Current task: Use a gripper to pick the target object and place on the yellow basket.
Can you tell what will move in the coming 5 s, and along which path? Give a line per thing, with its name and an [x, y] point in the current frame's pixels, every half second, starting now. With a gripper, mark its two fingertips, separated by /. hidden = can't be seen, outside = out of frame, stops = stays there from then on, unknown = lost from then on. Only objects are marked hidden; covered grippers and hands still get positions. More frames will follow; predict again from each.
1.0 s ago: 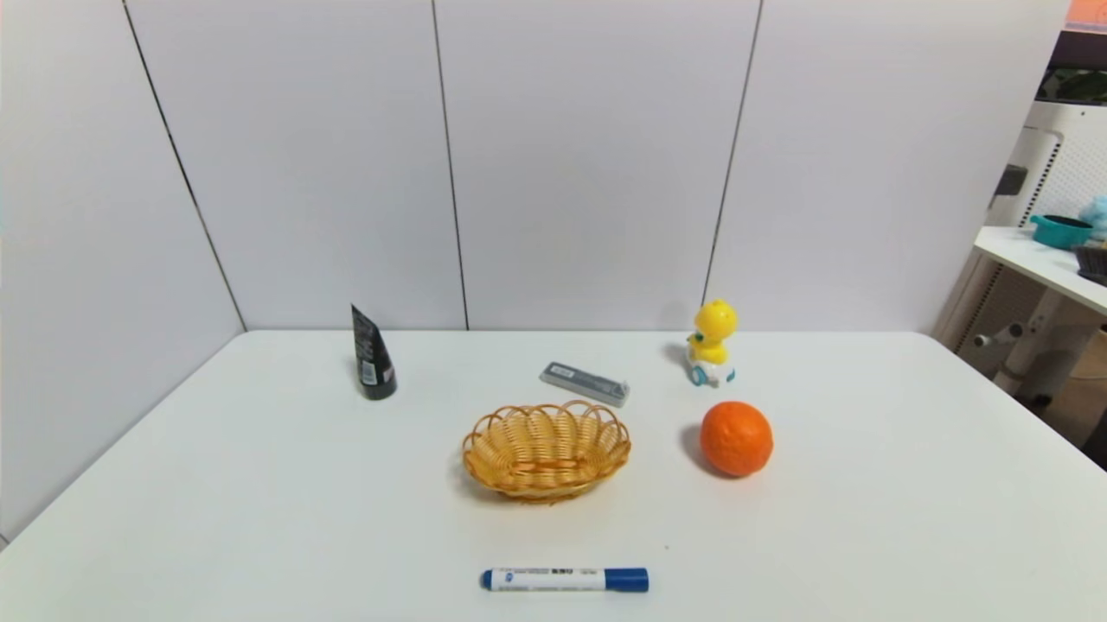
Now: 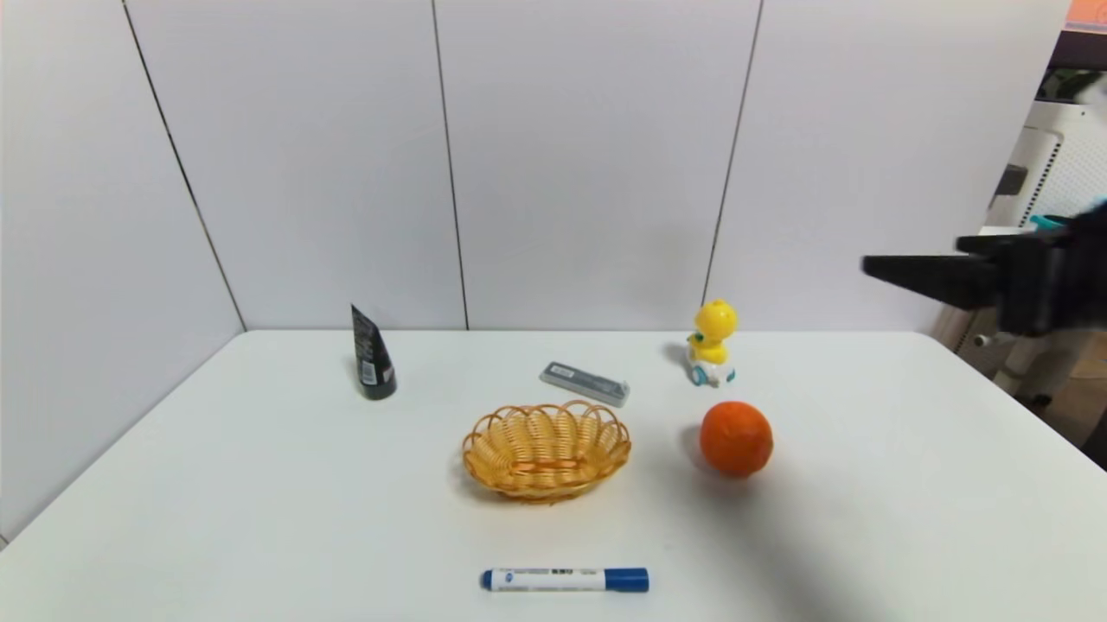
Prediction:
yellow toy duck on wheels: [711, 344] [711, 344] [711, 344] [711, 344] [711, 344] [711, 344] [711, 344] [711, 344] [712, 342] [719, 328] [693, 315]
robot's right gripper: [864, 272]/[956, 252] [715, 310]/[785, 298] [705, 352]/[773, 344] [683, 360]/[746, 353] [678, 347]/[739, 341] [676, 339]/[735, 335] [676, 341]/[734, 337] [676, 342]/[734, 338] [689, 340]/[720, 337] [690, 336]/[718, 334] [691, 289]/[721, 287]

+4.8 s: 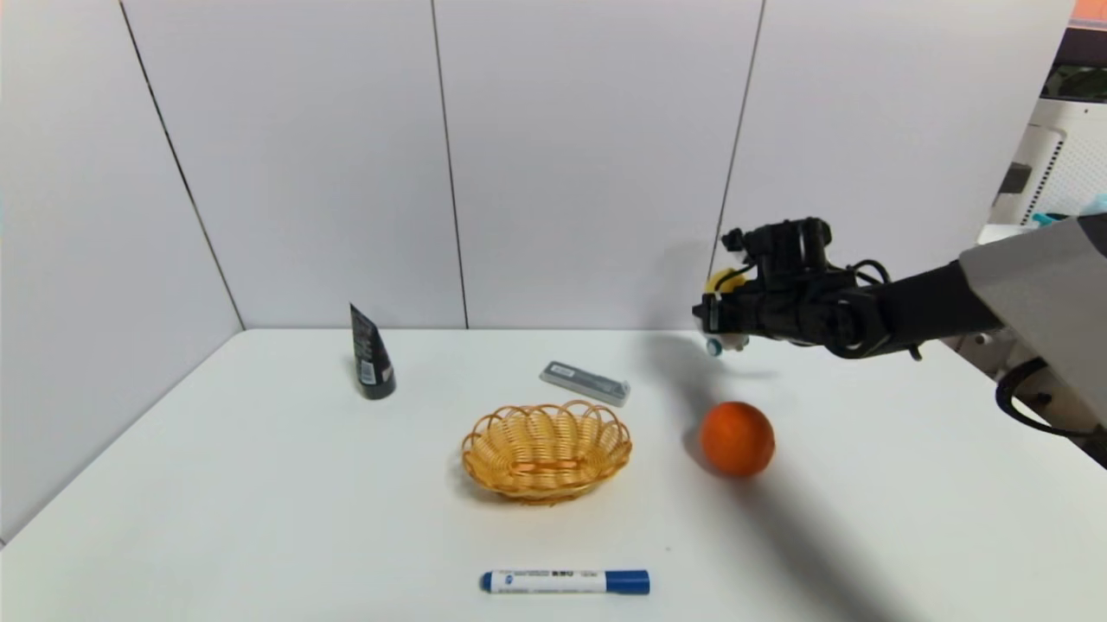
yellow toy duck on wheels: [725, 313] [646, 318] [605, 370] [577, 412] [558, 422] [550, 427] [542, 432] stops
robot's right gripper: [699, 312]/[728, 311] [628, 297]/[659, 291] [566, 393]/[599, 376] [546, 427]/[578, 408] [528, 431]/[572, 405] [531, 417]/[592, 382] [713, 441]/[787, 403] [1016, 537]/outside [1091, 590]/outside outside outside

